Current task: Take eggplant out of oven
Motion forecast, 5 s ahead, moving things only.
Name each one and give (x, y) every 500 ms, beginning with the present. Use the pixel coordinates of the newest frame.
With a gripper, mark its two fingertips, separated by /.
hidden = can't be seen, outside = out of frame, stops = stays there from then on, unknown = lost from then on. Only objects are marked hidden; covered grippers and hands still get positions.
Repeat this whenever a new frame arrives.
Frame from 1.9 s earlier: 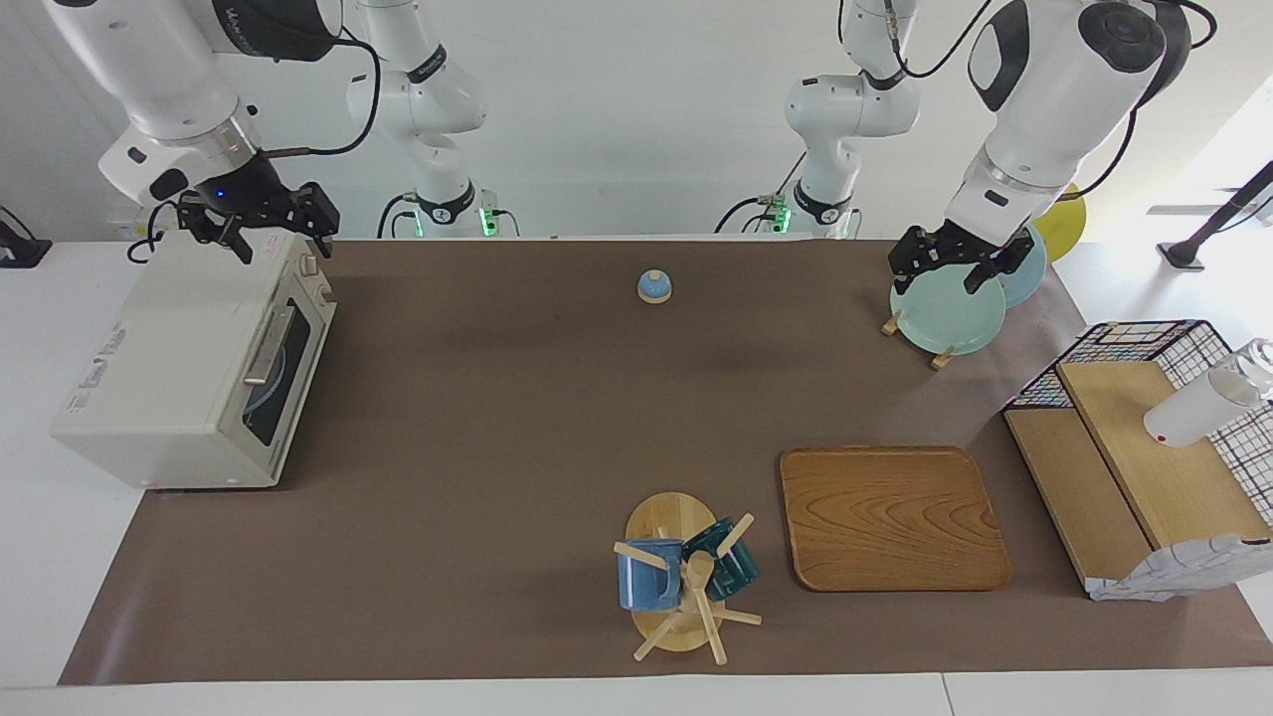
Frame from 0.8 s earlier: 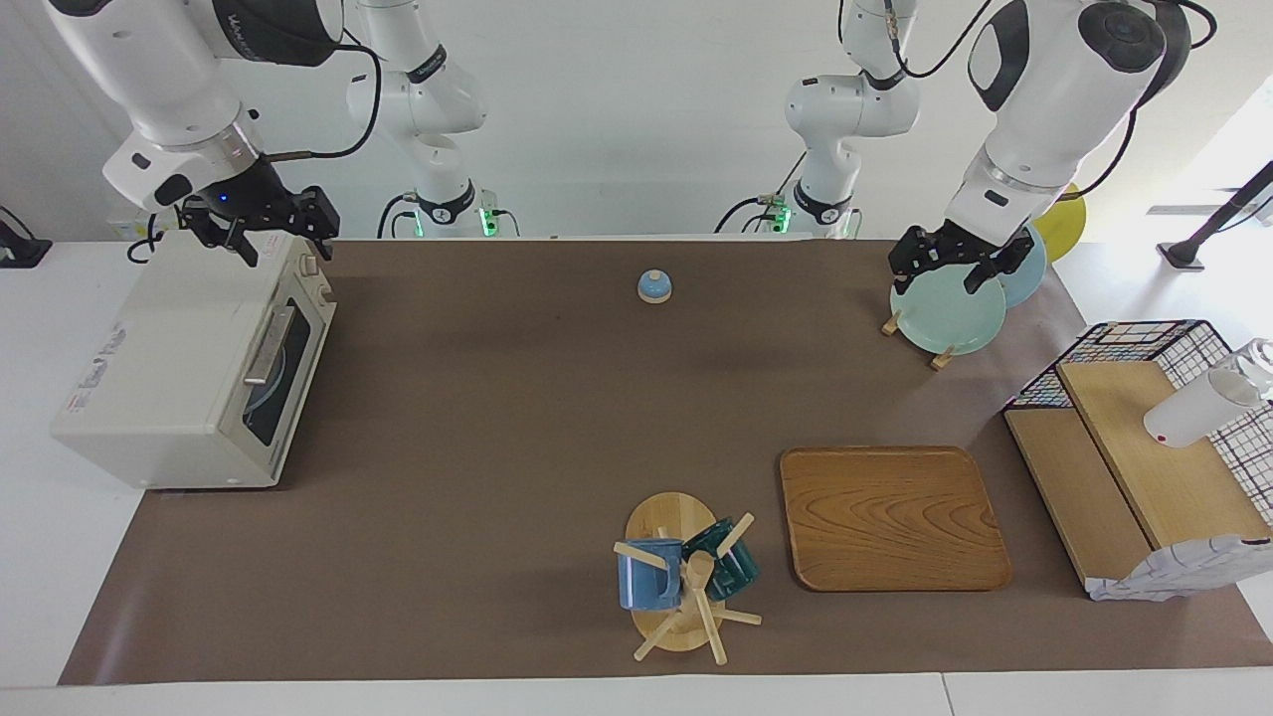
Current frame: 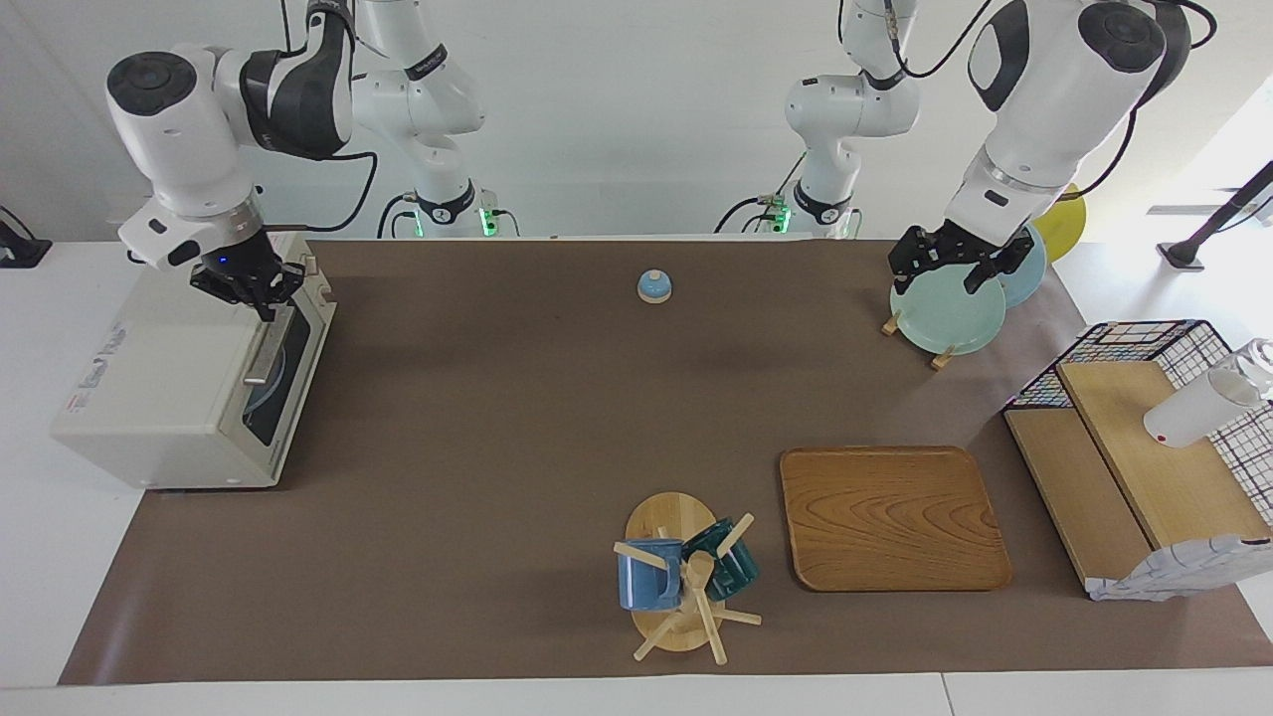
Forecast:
light blue plate: (262, 372) (262, 372) (262, 372) (262, 372) (267, 372) (273, 373) (281, 375) (286, 376) stops
oven door with glass window: (284, 370) (284, 370) (284, 370) (294, 373) (323, 385) (341, 394) (346, 400) stops
robot's right gripper: (266, 317)/(267, 317) (273, 325)/(273, 325) (275, 333)/(275, 333) (311, 347)/(311, 347) (373, 385)/(373, 385) (396, 404)/(396, 404) (400, 407)/(401, 407) (416, 402)/(417, 402) (376, 380)/(402, 379) (324, 383)/(361, 382) (346, 383)/(352, 383)

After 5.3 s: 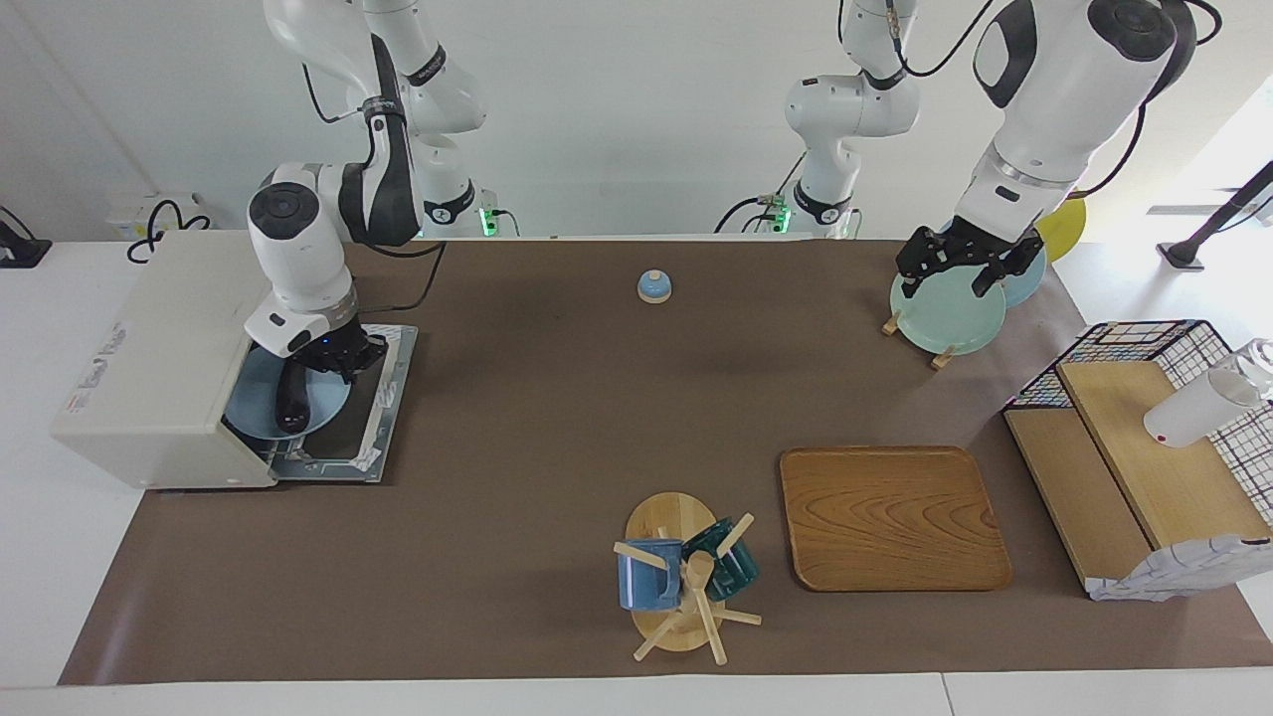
dark purple eggplant: (292, 394) (426, 369) (566, 367) (626, 370) (641, 374) (648, 376) (648, 376) (648, 376) (650, 378) (683, 386) (720, 396)
light blue plate: (292, 390) (451, 363) (588, 366) (649, 373) stops
oven door with glass window: (348, 402) (348, 402) (348, 402) (348, 402) (348, 402) (348, 402) (348, 402) (348, 402) (348, 402) (323, 390) (294, 376)
robot's left gripper: (912, 293)/(977, 291) (912, 293)/(977, 291) (910, 306)/(975, 305) (906, 335)/(970, 333) (888, 342)/(951, 342) (811, 358)/(872, 362) (677, 374)/(732, 381) (628, 379)/(679, 387) (624, 383)/(674, 390) (642, 391)/(661, 393) (703, 398)/(724, 398)
robot's right gripper: (365, 376)/(367, 375) (514, 345)/(516, 345) (669, 349)/(670, 349) (701, 370)/(708, 371) (635, 376)/(662, 377) (490, 387)/(495, 388) (434, 405)/(438, 405) (413, 408)/(418, 408) (405, 408)/(410, 408) (396, 400)/(401, 400) (309, 356)/(315, 355)

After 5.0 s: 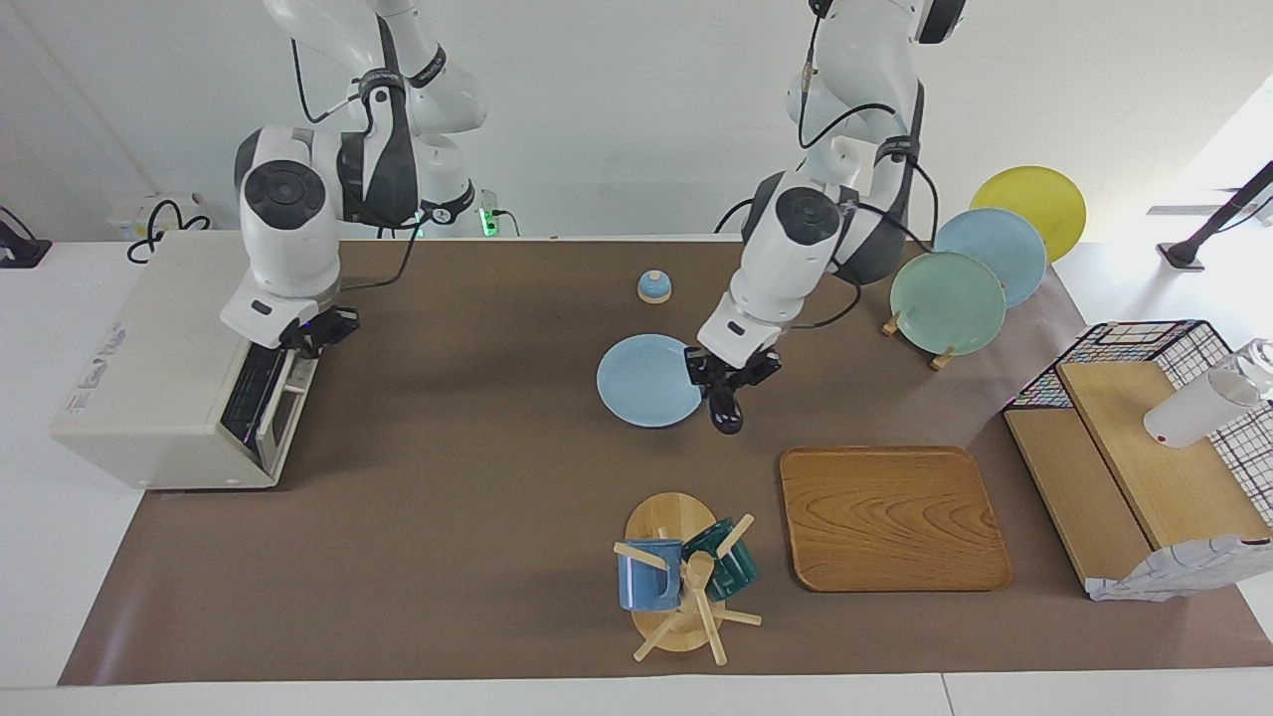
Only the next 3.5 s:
dark purple eggplant: (720, 396) (866, 442) (885, 497) (881, 506) stops
robot's left gripper: (703, 398)/(724, 398) (850, 447)/(871, 446) (866, 506)/(887, 505) (867, 511)/(891, 510) (861, 503)/(918, 502) (904, 443)/(966, 441) (937, 314)/(1002, 310) (924, 261)/(987, 259)
robot's right gripper: (309, 356)/(315, 355) (263, 331)/(274, 330) (260, 276)/(306, 270) (252, 269)/(327, 261) stops

